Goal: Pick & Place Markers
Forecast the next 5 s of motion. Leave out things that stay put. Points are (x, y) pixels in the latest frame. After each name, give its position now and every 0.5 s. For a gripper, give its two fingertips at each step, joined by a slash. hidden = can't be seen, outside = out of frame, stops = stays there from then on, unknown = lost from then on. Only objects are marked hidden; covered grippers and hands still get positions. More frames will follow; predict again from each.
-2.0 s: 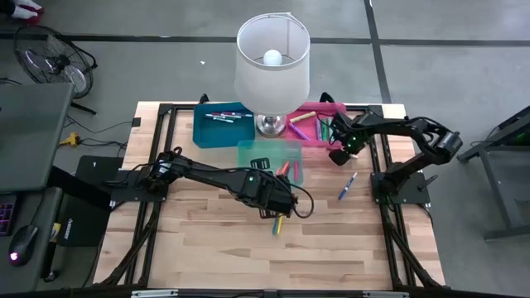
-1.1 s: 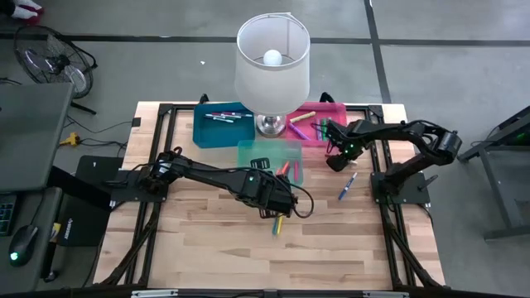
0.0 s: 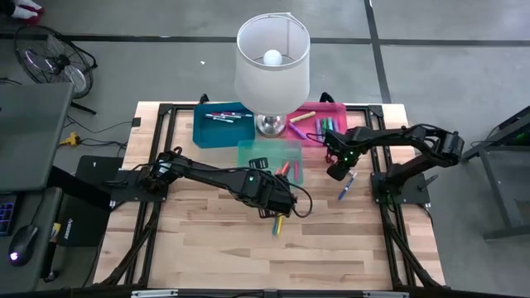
white marker with blue cap: (348, 186) (348, 186) (351, 190) (352, 190) (352, 190) (349, 186) (345, 183) (342, 177) (339, 175) (337, 172) (336, 170)
robot's left gripper: (269, 179)/(270, 186) (269, 179)/(270, 186) (271, 180)/(272, 188) (276, 184)/(277, 191) (294, 189)/(296, 197) (310, 177)/(313, 185) (334, 172)/(337, 181) (341, 159)/(344, 167) (341, 159)/(344, 167) (338, 159)/(341, 167) (339, 162)/(340, 164)
robot's right gripper: (343, 174)/(345, 171) (343, 173)/(344, 172) (343, 170)/(343, 169) (343, 170)/(343, 169) (339, 171)/(340, 170) (338, 168)/(338, 167) (344, 165)/(344, 165) (342, 169)/(342, 168) (330, 174)/(329, 173) (333, 167)/(333, 166) (333, 168)/(333, 167)

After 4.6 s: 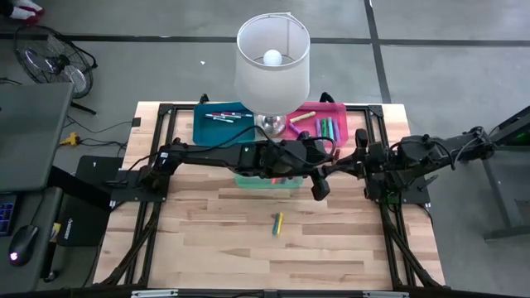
white marker with dark red cap: (335, 164) (335, 165) (335, 166) (309, 163) (276, 158) (243, 154) (235, 137) (234, 122) (231, 124) (228, 128) (224, 131)
robot's left gripper: (338, 159)/(341, 166) (339, 162)/(340, 164) (339, 162)/(340, 164) (313, 148)/(314, 150) (259, 151)/(260, 153) (222, 150)/(223, 151) (218, 131)/(218, 132) (215, 123)/(215, 125) (217, 123)/(216, 129) (214, 134)/(213, 140) (221, 141)/(219, 148)
robot's right gripper: (333, 167)/(333, 166) (333, 168)/(333, 167) (334, 174)/(332, 162) (342, 167)/(342, 152) (342, 165)/(343, 151) (342, 164)/(343, 150) (337, 156)/(341, 143) (334, 151)/(340, 139) (334, 150)/(340, 138) (334, 151)/(339, 139) (333, 156)/(338, 143)

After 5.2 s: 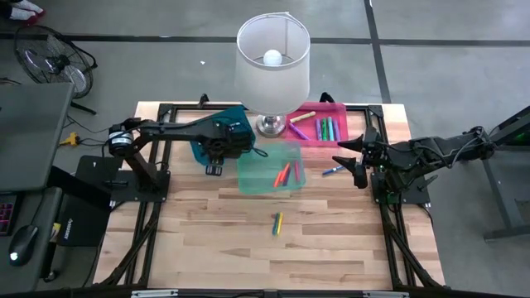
robot's left gripper: (219, 149)/(218, 156) (229, 173)/(229, 181) (242, 200)/(243, 209) (243, 211)/(246, 219) stops
robot's right gripper: (333, 158)/(337, 145) (334, 166)/(337, 153) (337, 181)/(341, 169) (342, 177)/(342, 164) (339, 172)/(337, 161) (338, 173)/(334, 162) (342, 178)/(339, 167) (341, 179)/(338, 169) (340, 175)/(339, 172) (336, 173)/(336, 172) (326, 168)/(326, 168)

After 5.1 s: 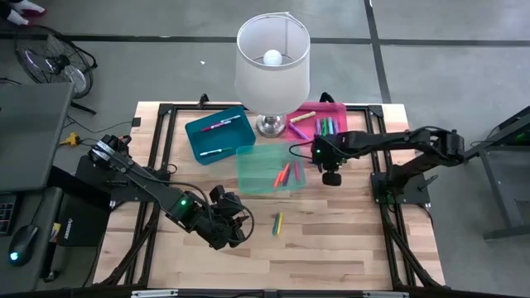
white marker with blue cap: hidden (310, 154) (307, 157) (300, 162) (292, 164) (289, 163) (288, 160) (284, 158) hidden hidden hidden
robot's left gripper: (246, 209)/(249, 217) (252, 199)/(256, 207) (279, 175)/(283, 183) (293, 161)/(296, 170) (295, 161)/(297, 170) (296, 164)/(297, 166) (297, 164)/(297, 166) (296, 163)/(296, 165) (256, 158)/(257, 160) (224, 152)/(225, 154) (216, 144)/(217, 145)
robot's right gripper: (324, 166)/(324, 165) (316, 158)/(316, 157) (307, 158)/(307, 157) (298, 163)/(298, 161) (291, 163)/(291, 162) (288, 164)/(288, 163) (288, 165)/(288, 163) (292, 161)/(293, 150) (315, 144)/(320, 131) (320, 137)/(327, 125) (323, 134)/(330, 123)

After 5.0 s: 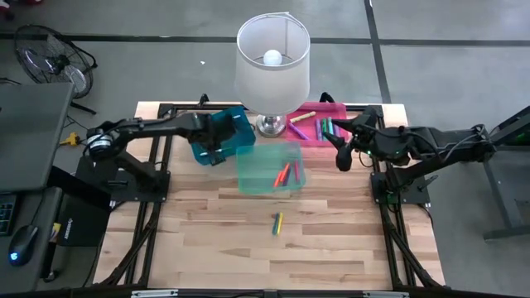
robot's left gripper: (216, 144)/(217, 145) (210, 141)/(210, 143) (209, 139)/(211, 145) (204, 140)/(207, 145) (223, 167)/(228, 172) (252, 196)/(257, 199) (273, 209)/(279, 212) (277, 216)/(284, 219) (273, 217)/(279, 220) (271, 220)/(277, 224) (269, 221)/(276, 224)
robot's right gripper: (323, 134)/(330, 123) (326, 129)/(335, 120) (327, 128)/(336, 119) (328, 138)/(336, 128) (336, 144)/(344, 133) (342, 148)/(349, 137) (344, 150)/(350, 139) (346, 153)/(353, 141) stops

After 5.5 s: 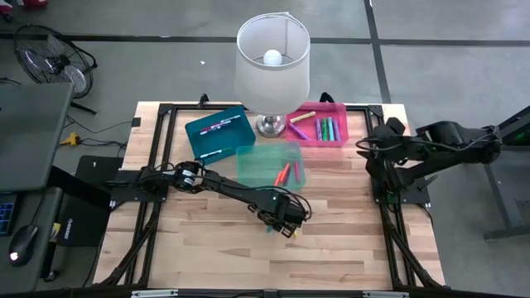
robot's left gripper: (268, 221)/(274, 226) (272, 223)/(273, 224) (273, 222)/(274, 223) (279, 214)/(280, 215) (273, 185)/(274, 186) (277, 168)/(278, 169) (280, 170)/(281, 171) (279, 174)/(282, 175) (278, 174)/(281, 176) (279, 176)/(282, 179) (277, 168)/(280, 172)

